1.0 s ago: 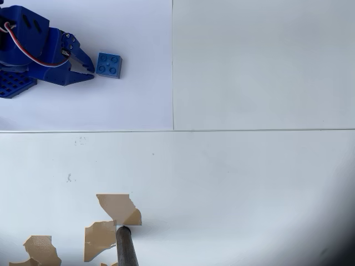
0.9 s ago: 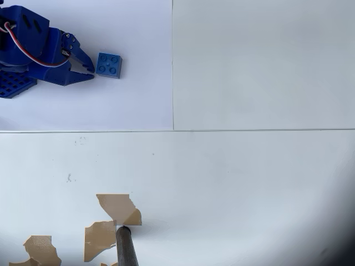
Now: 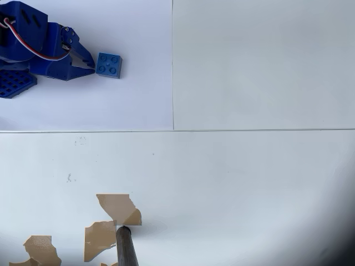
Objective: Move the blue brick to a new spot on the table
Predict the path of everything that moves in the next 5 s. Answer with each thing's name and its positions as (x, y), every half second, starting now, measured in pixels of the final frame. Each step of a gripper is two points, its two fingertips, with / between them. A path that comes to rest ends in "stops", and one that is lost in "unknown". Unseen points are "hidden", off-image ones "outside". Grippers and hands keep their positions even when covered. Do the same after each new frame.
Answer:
blue brick: (109, 65) (109, 65) (109, 65) (109, 65) (109, 65) (109, 65) (109, 65) (122, 60) (155, 56) (199, 60) (216, 63)
gripper: (95, 70)/(95, 70) (95, 70)/(95, 70) (95, 71)/(95, 71) (86, 60)/(88, 49) (110, 89)/(117, 57) (113, 75)/(121, 41) (109, 76)/(116, 44) (105, 75)/(108, 61) (159, 64)/(165, 49) (196, 67)/(203, 53) (218, 74)/(224, 60)

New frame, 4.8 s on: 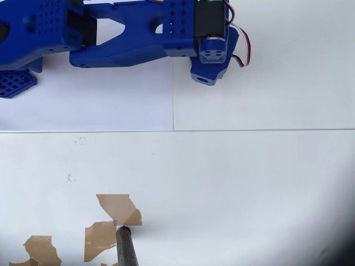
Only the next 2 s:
blue brick: (214, 65) (220, 60) stops
gripper: (214, 74)/(221, 60) (220, 71)/(228, 52) (205, 66)/(219, 37) (95, 42)/(95, 41) (89, 61)/(89, 61)

